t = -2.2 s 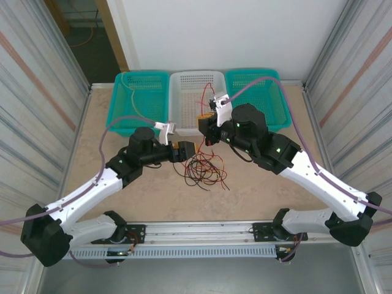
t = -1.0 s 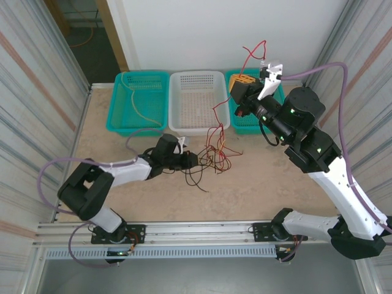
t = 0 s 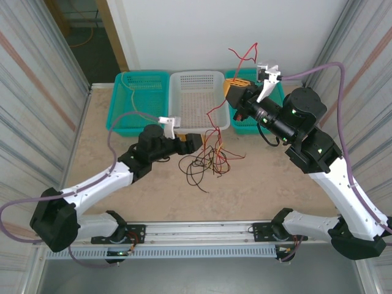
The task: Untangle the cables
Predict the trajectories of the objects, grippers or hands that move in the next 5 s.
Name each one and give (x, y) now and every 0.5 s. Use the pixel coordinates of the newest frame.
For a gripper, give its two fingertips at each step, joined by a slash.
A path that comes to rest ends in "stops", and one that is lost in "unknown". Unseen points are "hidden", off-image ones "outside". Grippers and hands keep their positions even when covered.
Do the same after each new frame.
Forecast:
red cable: (224, 112) (220, 113) (216, 113) (220, 105) (254, 71) (267, 75) (258, 92) (247, 102) (247, 96) stops
red cable: (216, 153) (212, 156) (208, 160) (206, 163) (207, 162) (206, 167) (204, 168) (201, 164) stops
red cable: (222, 160) (220, 164) (217, 167) (215, 171) stops
red cable: (216, 158) (213, 162) (210, 167) (209, 169) (213, 167) (210, 192) (209, 202) (209, 202) (209, 202) (209, 202) (203, 180)
yellow cable: (212, 158) (210, 162) (208, 165) (206, 169) (204, 174) (205, 176) stops
robot's left gripper: (189, 137)/(203, 137) (200, 138)/(208, 126) (211, 140)/(213, 133) (205, 142)/(206, 141) (197, 152)/(197, 151) (194, 154)/(196, 153) (186, 143)/(196, 140) (180, 154)/(194, 157) (198, 186)/(208, 194) (207, 195)/(213, 200) (210, 178)/(210, 178)
robot's right gripper: (227, 82)/(227, 82) (217, 88)/(217, 87) (208, 91)/(208, 90) (215, 88)/(215, 88) (262, 41)/(262, 41) (276, 33)/(277, 33) (260, 57)/(260, 57) (248, 77)/(259, 78) (240, 97)/(253, 98) (244, 125)/(258, 127) (245, 124)/(258, 126)

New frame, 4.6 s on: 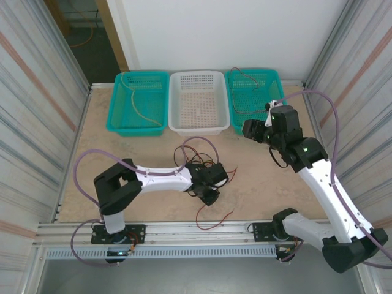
red cable: (201, 164) (199, 163) (192, 152) (189, 143) (190, 144) (192, 145) (198, 144) (232, 92) (256, 95) (246, 102) (246, 100)
red cable: (209, 202) (199, 173) (181, 146) (172, 132) (171, 134) (173, 139) (186, 168) (178, 181) stops
robot's left gripper: (210, 196)/(212, 199) (204, 158)/(205, 158) (182, 113)/(182, 113) (187, 111)/(187, 111) (190, 115)/(190, 116) (187, 117)/(193, 118) (185, 138)/(193, 136) (185, 147)/(194, 145) (191, 157)/(199, 157) (199, 159)/(208, 160) (201, 165)/(210, 166)
robot's right gripper: (247, 125)/(261, 127) (240, 124)/(253, 126) (216, 128)/(227, 126) (189, 137)/(199, 129) (184, 133)/(186, 132) (188, 130)/(188, 130) (193, 128)/(194, 128) (228, 82)/(228, 82) (254, 79)/(255, 79) (254, 74)/(262, 77) (236, 102)/(246, 103)

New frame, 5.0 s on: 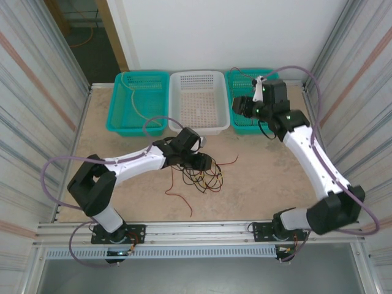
black cable: (197, 169) (197, 169) (198, 167) (199, 164) (200, 152) (201, 125) (205, 94) (210, 80) (203, 94) (201, 109) (200, 109)
yellow cable: (206, 176) (206, 176) (206, 176) (206, 177) (204, 180) (200, 183) (200, 183) (200, 183) (200, 183) (198, 186) (195, 192)
robot's left gripper: (201, 165)/(210, 166) (201, 161)/(210, 162) (192, 160)/(200, 161) (193, 159)/(201, 160) (193, 158)/(201, 158) (190, 162)/(200, 162) (179, 155)/(193, 156) (147, 146)/(161, 144) (157, 155)/(169, 153) (164, 154)/(172, 153) (169, 152)/(176, 152)
robot's right gripper: (235, 103)/(245, 104) (217, 153)/(224, 155) (212, 164)/(215, 165) (208, 152)/(208, 152) (204, 142)/(204, 141) (217, 113)/(218, 112) (223, 79)/(224, 78) (222, 60)/(222, 60) (206, 72)/(213, 73) (211, 89)/(223, 90) (213, 102)/(225, 102)

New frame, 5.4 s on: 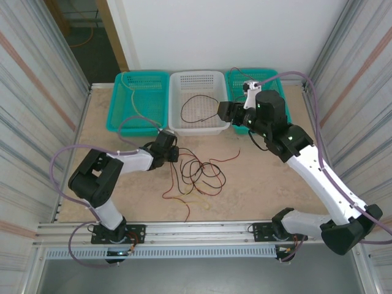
red cable: (216, 173) (216, 173) (216, 173) (213, 169) (209, 163) (208, 158) (214, 173) stops
red cable: (179, 183) (179, 183) (179, 184) (180, 183) (182, 180) (186, 179) (189, 186) stops
black cable: (186, 170) (186, 170) (186, 168) (185, 155) (183, 141) (182, 131) (185, 121) (188, 103) (197, 92) (197, 115) (195, 115)
yellow cable: (192, 197) (192, 197) (191, 197) (186, 187) (180, 178) (178, 180) (173, 190) stops
robot's left gripper: (169, 151)/(176, 151) (168, 153)/(175, 154) (172, 153)/(173, 153) (169, 131)/(169, 131) (169, 118)/(169, 118) (168, 108)/(169, 108) (164, 97)/(164, 98) (165, 77)/(165, 77) (184, 69)/(184, 69) (187, 72)/(193, 71) (177, 82)/(189, 80)
robot's right gripper: (220, 104)/(233, 104) (219, 111)/(232, 110) (220, 113)/(233, 113) (212, 125)/(225, 123) (195, 131)/(209, 129) (193, 133)/(205, 132) (197, 158)/(208, 157) (228, 135)/(242, 137) (235, 142)/(249, 144) (236, 142)/(250, 144) (233, 141)/(247, 143)

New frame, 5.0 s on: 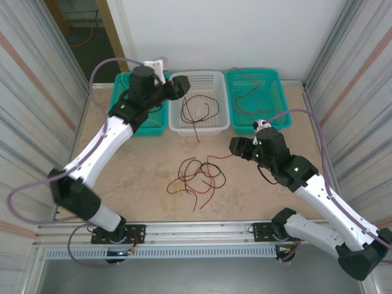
red cable: (215, 173) (215, 173) (215, 173) (215, 173) (215, 173) (215, 173) (215, 173) (215, 168) (216, 157) (228, 132) (248, 102)
red cable: (189, 186) (189, 186) (189, 186) (189, 186) (189, 186) (189, 186) (189, 186) (192, 186) (199, 185) (204, 183) (205, 181)
yellow cable: (173, 190) (173, 190) (173, 190) (173, 190) (173, 190) (173, 190) (173, 190) (176, 190) (184, 189) (192, 186) (195, 185)
robot's left gripper: (176, 83)/(188, 81) (153, 142)/(165, 142) (154, 174)/(166, 173) (155, 176)/(166, 174) (158, 180)/(169, 179) (166, 180)/(177, 179) (179, 173)/(190, 174) (182, 175)/(192, 176) (188, 175)/(192, 175) (190, 178)/(193, 178) (189, 174)/(195, 175)
robot's right gripper: (233, 141)/(247, 143) (211, 143)/(225, 143) (194, 121)/(205, 121) (192, 119)/(193, 119) (193, 94)/(200, 95) (203, 125)/(215, 123) (206, 157)/(212, 157) (208, 161)/(209, 161) (212, 142)/(212, 142) (232, 114)/(232, 114) (265, 77)/(266, 77)

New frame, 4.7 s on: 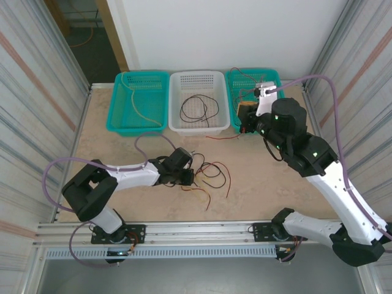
red cable: (236, 118) (256, 93) (259, 98) (254, 106) stops
yellow cable: (195, 185) (195, 185) (195, 185) (195, 185) (195, 185) (195, 185) (197, 177) (199, 169) (202, 161) (199, 157) (195, 140)
robot's left gripper: (191, 179)/(192, 179) (189, 162)/(198, 163) (172, 167)/(184, 168) (186, 175)/(197, 177) (177, 172)/(186, 173) (171, 168)/(180, 169) (171, 168)/(181, 169) (173, 167)/(183, 168) (184, 161)/(195, 166) (194, 161)/(194, 162) (160, 136)/(161, 136)
robot's right gripper: (241, 104)/(242, 104) (265, 69)/(266, 69) (261, 71)/(268, 73) (245, 98)/(257, 100) (214, 167)/(224, 165) (202, 181)/(209, 180) (199, 180)/(204, 178) (205, 177)/(205, 177) (212, 159)/(213, 159) (212, 159)/(213, 159) (242, 140)/(242, 140)

